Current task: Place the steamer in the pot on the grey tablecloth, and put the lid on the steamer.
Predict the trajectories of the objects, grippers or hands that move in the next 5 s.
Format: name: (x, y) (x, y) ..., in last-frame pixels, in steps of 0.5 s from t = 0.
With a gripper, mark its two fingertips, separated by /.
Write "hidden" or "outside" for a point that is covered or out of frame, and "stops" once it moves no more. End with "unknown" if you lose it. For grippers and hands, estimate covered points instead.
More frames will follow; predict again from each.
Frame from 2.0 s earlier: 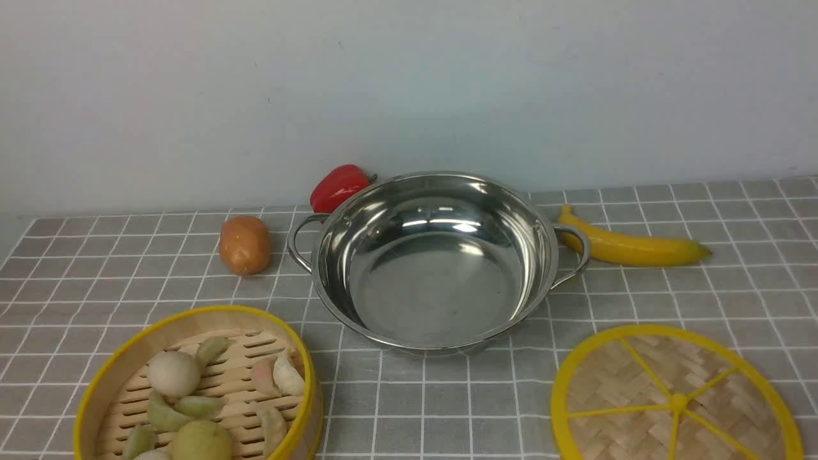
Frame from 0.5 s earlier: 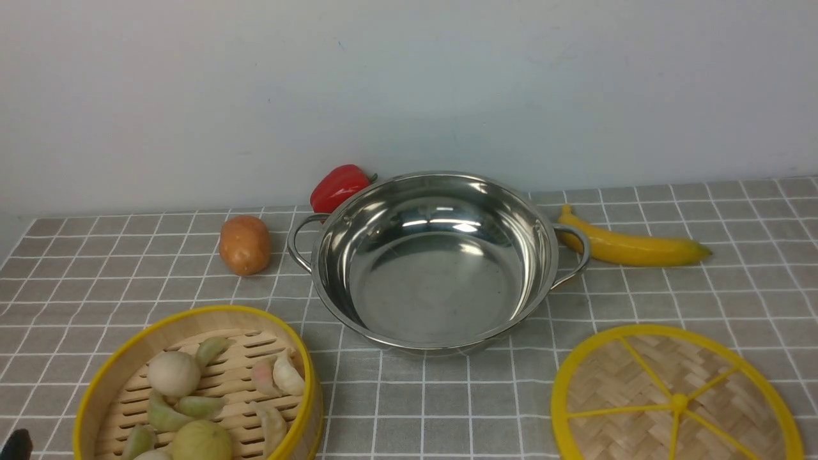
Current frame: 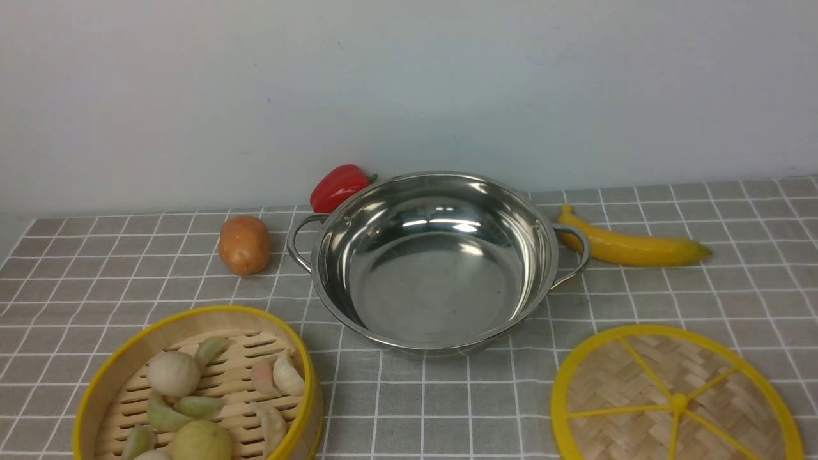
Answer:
yellow-rimmed bamboo steamer with food: (199, 408) (199, 408) (199, 408) (199, 408) (199, 408) (199, 408) (199, 408) (179, 406) (144, 374) (225, 246) (357, 205)
robot's left gripper: outside (5, 395)/(33, 389) (51, 388)/(82, 405) (156, 401)/(166, 430) (209, 456)/outside (238, 459)/outside outside outside outside (274, 316)/(275, 319) (351, 303)/(351, 306)

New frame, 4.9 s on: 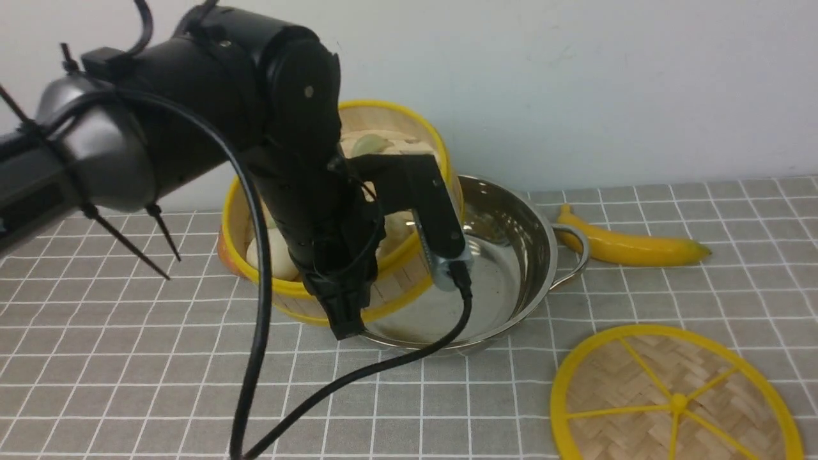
yellow-rimmed bamboo steamer with food: (343, 212) (416, 175) (438, 191) (436, 213) (427, 230) (427, 246) (430, 254) stops
robot's left gripper: (352, 296)/(352, 299) (395, 263)/(395, 266) (424, 275)/(424, 277) (426, 296)/(426, 299) (426, 310)/(426, 312) (421, 311)/(421, 313) (426, 326)/(426, 328) (425, 325)/(425, 328) (423, 320)/(423, 328) (425, 320)/(425, 335) (430, 291)/(435, 322)

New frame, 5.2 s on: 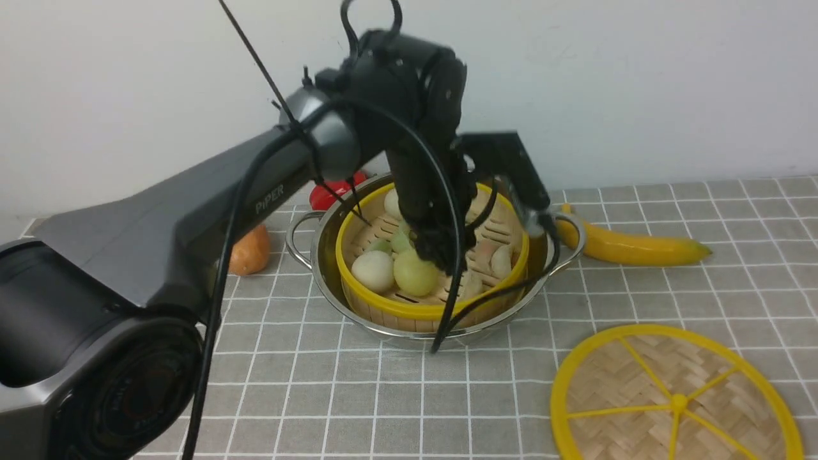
robot's left gripper: (440, 238)/(451, 270) (430, 193)/(449, 224) (394, 69)/(428, 100) (314, 27)/(357, 60) outside/(44, 249) outside/(35, 458) outside outside stops

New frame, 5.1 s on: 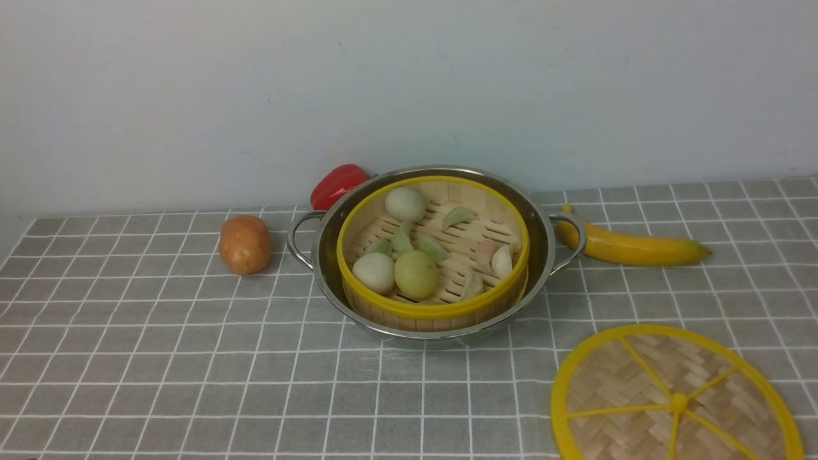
yellow-rimmed woven bamboo lid: (677, 415) (677, 415) (677, 415) (677, 415) (677, 415) (677, 415) (677, 415) (670, 385) (662, 356) (654, 326) (587, 249)
robot's right gripper: outside outside (743, 284)/(767, 279) (711, 373)/(735, 358) (671, 377)/(693, 364) (674, 401)/(695, 387) (671, 418)/(691, 404) (675, 417)/(688, 409) (665, 347)/(678, 338) (661, 309)/(675, 301) (647, 225)/(662, 218)

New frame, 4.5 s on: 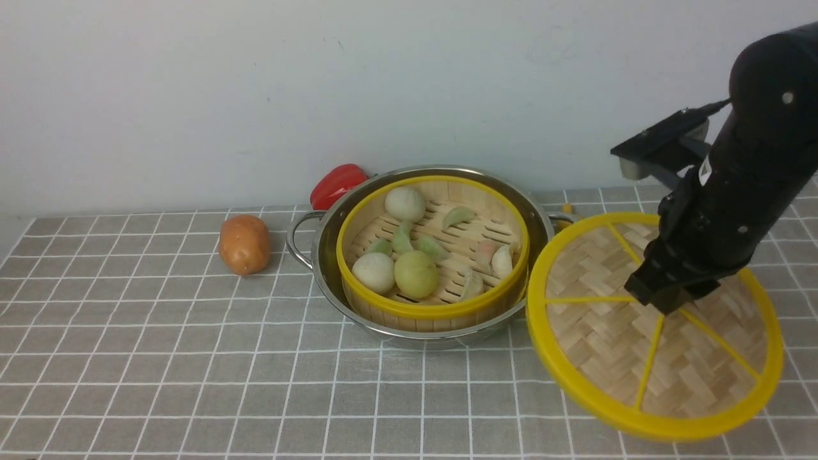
yellow-rimmed woven bamboo lid: (654, 326) (587, 249) (520, 172) (470, 192) (478, 184) (518, 205) (566, 270) (508, 192) (435, 101) (461, 104) (599, 185)
robot's right gripper: (661, 309)/(675, 301) (647, 225)/(662, 218) (538, 158)/(552, 152) (483, 177)/(495, 169) (487, 173)/(499, 164) (521, 207)/(536, 201) (613, 275)/(630, 267) (533, 140)/(548, 132) (446, 98)/(459, 91) (477, 80)/(492, 74) (616, 188)/(632, 180)

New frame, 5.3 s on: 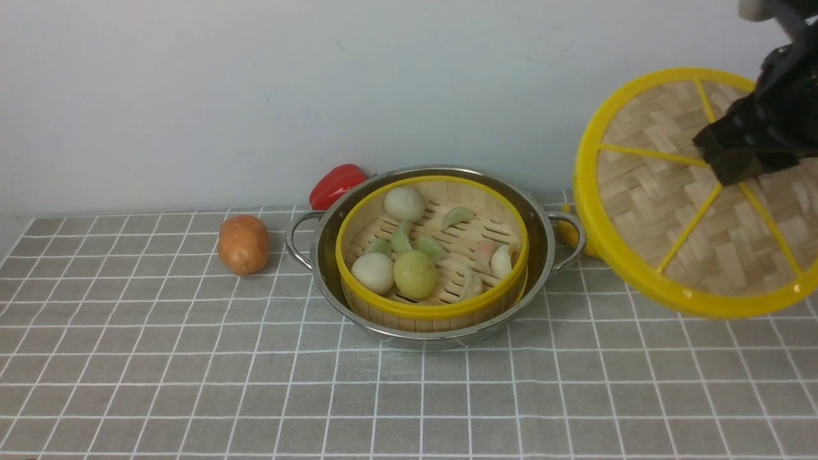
yellow-rimmed woven bamboo lid: (707, 193) (606, 243) (529, 201) (461, 175) (437, 215) (427, 206) (428, 207) (431, 208) (436, 212) (435, 218) (433, 221)
robot's right gripper: (722, 182)/(741, 177) (621, 224)/(633, 214) (546, 171)/(552, 156) (482, 163)/(486, 147) (453, 200)/(456, 186) (443, 194)/(446, 180) (446, 197)/(448, 183) (446, 196)/(449, 181) (450, 203)/(452, 189) (446, 203)/(449, 189) (437, 215)/(439, 201)

